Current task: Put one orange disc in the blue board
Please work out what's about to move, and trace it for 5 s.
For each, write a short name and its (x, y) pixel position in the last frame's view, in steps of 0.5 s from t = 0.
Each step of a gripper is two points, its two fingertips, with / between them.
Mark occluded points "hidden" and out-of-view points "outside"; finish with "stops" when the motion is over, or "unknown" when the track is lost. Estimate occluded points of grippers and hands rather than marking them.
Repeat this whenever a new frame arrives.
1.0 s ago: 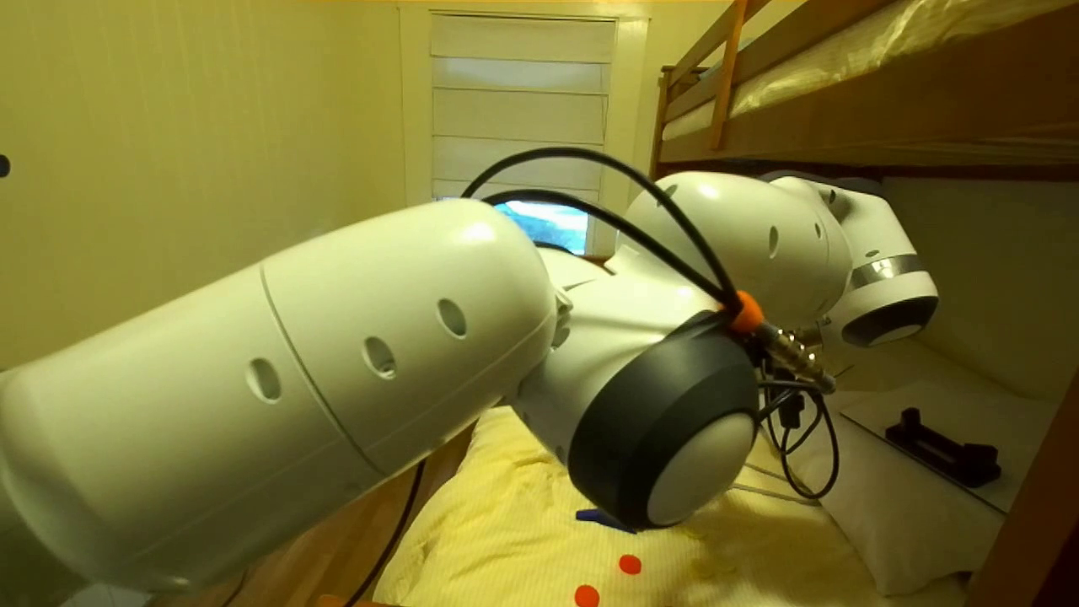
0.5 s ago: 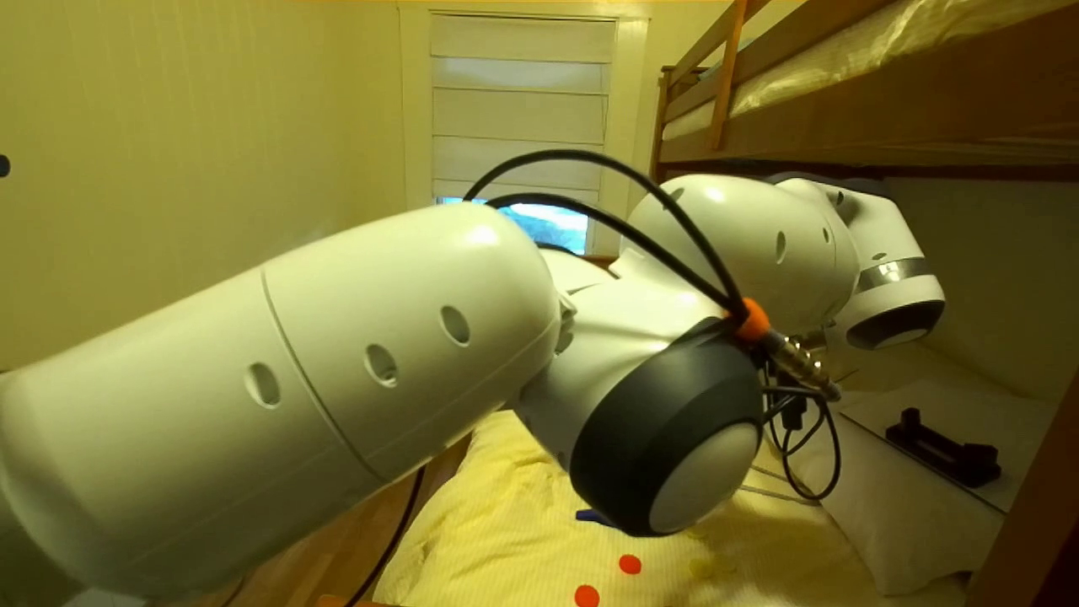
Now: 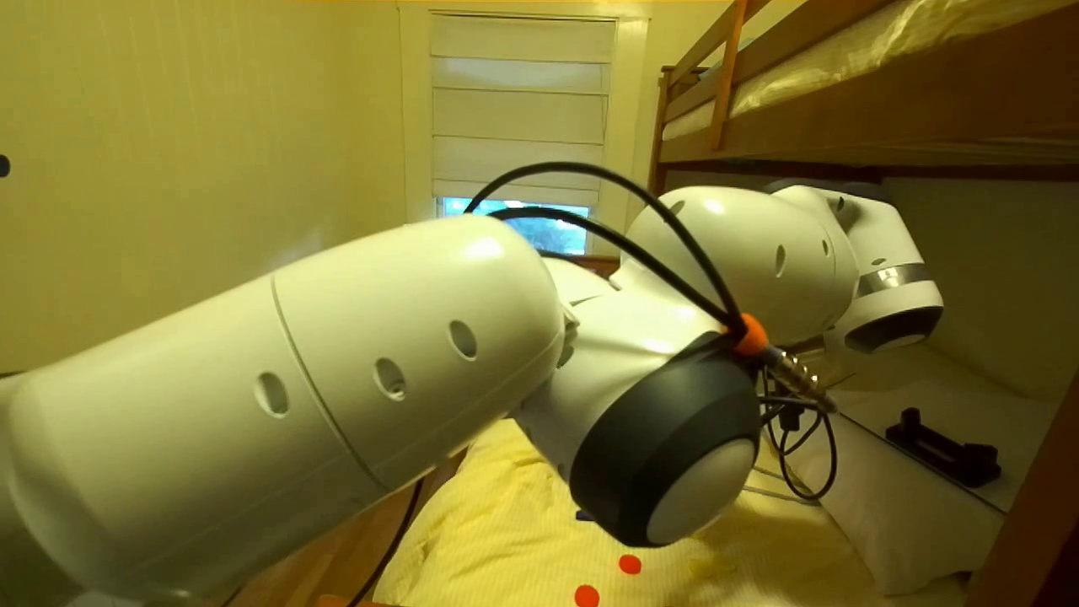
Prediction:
gripper: (637, 375)/(637, 374) (639, 376)/(639, 374) (640, 379)/(640, 378) (639, 381)/(639, 379) (640, 383)/(639, 381) (639, 381)/(638, 380) (639, 385)/(638, 384) (641, 384)/(639, 379) (652, 373)/(640, 352) (669, 353)/(647, 318) (676, 325)/(648, 290)

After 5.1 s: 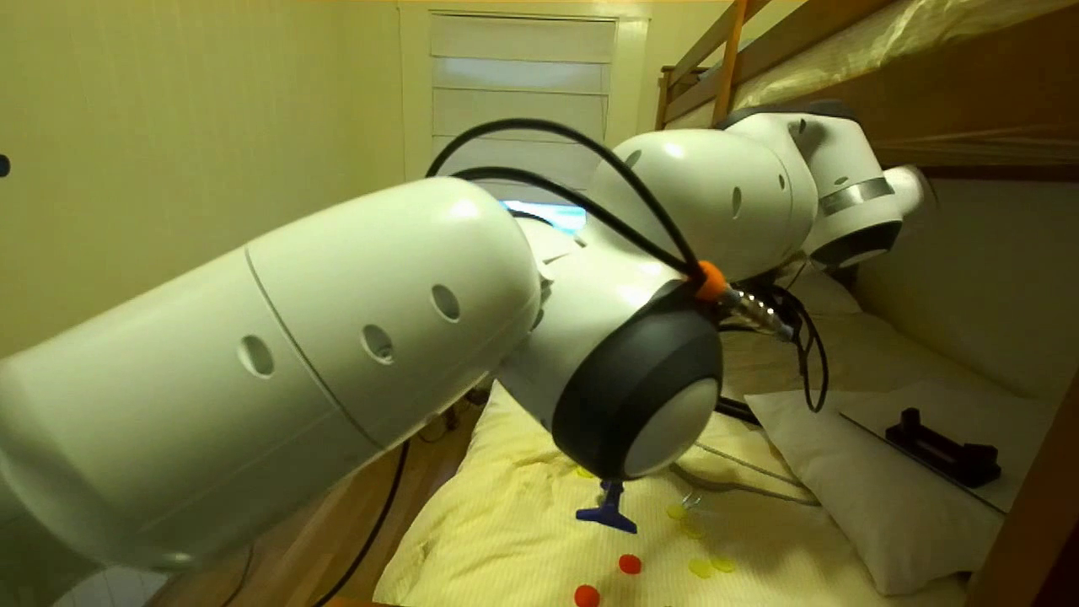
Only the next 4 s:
gripper: (677, 322)/(648, 287) (685, 315)/(650, 282) (679, 308)/(644, 274) (691, 305)/(654, 272) (677, 313)/(640, 281) (664, 324)/(624, 295) (664, 330)/(618, 304) (655, 341)/(606, 314) (637, 363)/(585, 333)

